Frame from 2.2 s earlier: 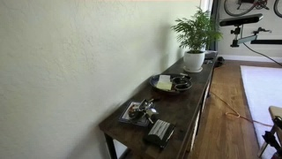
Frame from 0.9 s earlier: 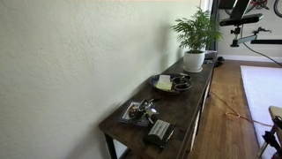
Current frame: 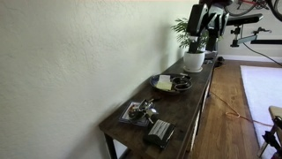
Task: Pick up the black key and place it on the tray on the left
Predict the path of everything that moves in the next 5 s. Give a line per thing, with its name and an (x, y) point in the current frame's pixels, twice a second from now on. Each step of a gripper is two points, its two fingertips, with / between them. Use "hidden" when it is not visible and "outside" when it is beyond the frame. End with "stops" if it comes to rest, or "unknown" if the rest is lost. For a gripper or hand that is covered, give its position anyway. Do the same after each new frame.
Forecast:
black robot gripper: (193, 52)/(210, 50) (192, 54)/(208, 53) (191, 61)/(207, 59) (182, 70)/(194, 65) (175, 76)/(184, 68) (173, 78)/(182, 69) (173, 80)/(181, 71) (170, 81)/(175, 73) (166, 83)/(168, 75) (163, 85)/(165, 76) (162, 86)/(163, 78)

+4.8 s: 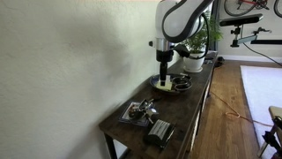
black key: (155, 100) (155, 100) (155, 100) (155, 100) (155, 100) (155, 100) (154, 99) (150, 91) (144, 87) (139, 93) (137, 100)
black robot gripper: (163, 85)/(164, 77) (161, 87)/(161, 79) (158, 91)/(156, 85) (156, 96)/(154, 90) (156, 99)/(154, 94) (156, 100)/(154, 97) (156, 99)/(154, 97) (152, 91)/(150, 89) (146, 87)/(145, 85) (141, 93)/(139, 91) (139, 100)/(137, 98)

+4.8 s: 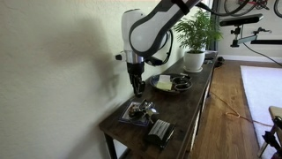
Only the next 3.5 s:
black key: (137, 96) (137, 105) (136, 105) (134, 104) stops
black robot gripper: (139, 96)/(137, 95) (139, 105)/(137, 102) (140, 102)/(138, 97) (141, 98)/(139, 91) (143, 94)/(142, 85) (149, 89)/(151, 79) (158, 87)/(161, 77) (164, 86)/(168, 76)

